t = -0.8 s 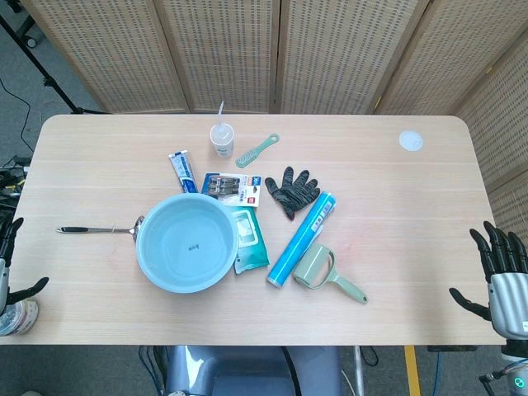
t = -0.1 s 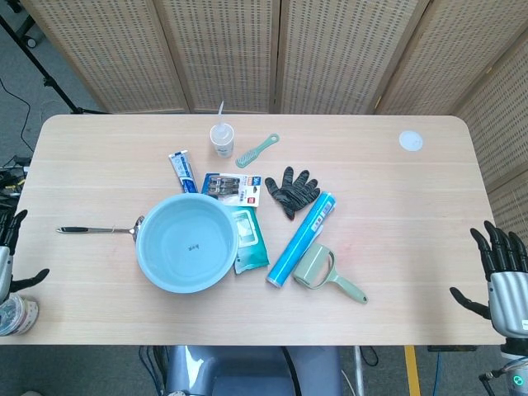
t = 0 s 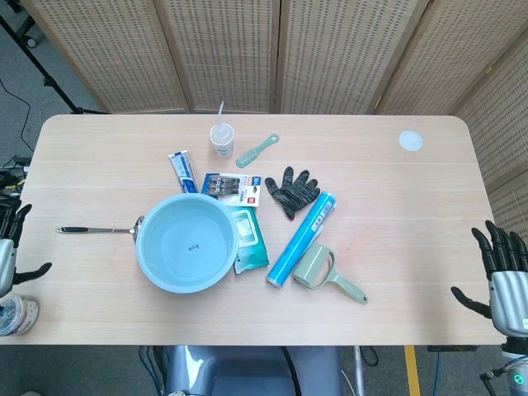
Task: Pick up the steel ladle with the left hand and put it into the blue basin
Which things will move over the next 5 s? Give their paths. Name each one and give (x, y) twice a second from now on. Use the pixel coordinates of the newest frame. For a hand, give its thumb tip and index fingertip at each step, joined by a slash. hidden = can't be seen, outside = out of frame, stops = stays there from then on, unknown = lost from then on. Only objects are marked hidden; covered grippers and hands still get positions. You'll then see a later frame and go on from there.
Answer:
steel ladle with black handle: (106, 230) (106, 230) (106, 230) (106, 230) (106, 230) (106, 231) (106, 228) (94, 219) (89, 210) (73, 213) (105, 211)
left robot hand: (51, 264)/(31, 205) (60, 242)/(55, 205) (68, 233)/(70, 214) (74, 235)/(76, 221) (78, 236)/(80, 223) (81, 235)/(83, 228) (79, 227)/(81, 221) (62, 211)/(65, 204) (66, 202)/(70, 193) (43, 202)/(47, 194) (78, 199)/(82, 191)

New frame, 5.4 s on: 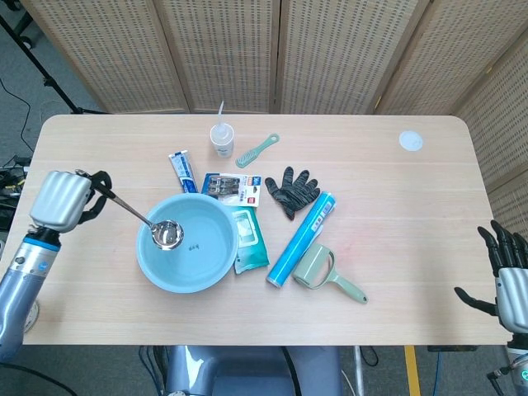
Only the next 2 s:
steel ladle with black handle: (130, 210) (178, 227) (188, 229) (190, 215) (179, 212)
left robot hand: (106, 196)/(110, 188) (158, 210)/(163, 203) (168, 209)/(172, 201) (168, 198)/(173, 191) (156, 197)/(160, 191)
right robot hand: (455, 289)/(478, 228) (453, 289)/(475, 229) (453, 289)/(474, 228) (452, 289)/(473, 228) (448, 291)/(467, 231)

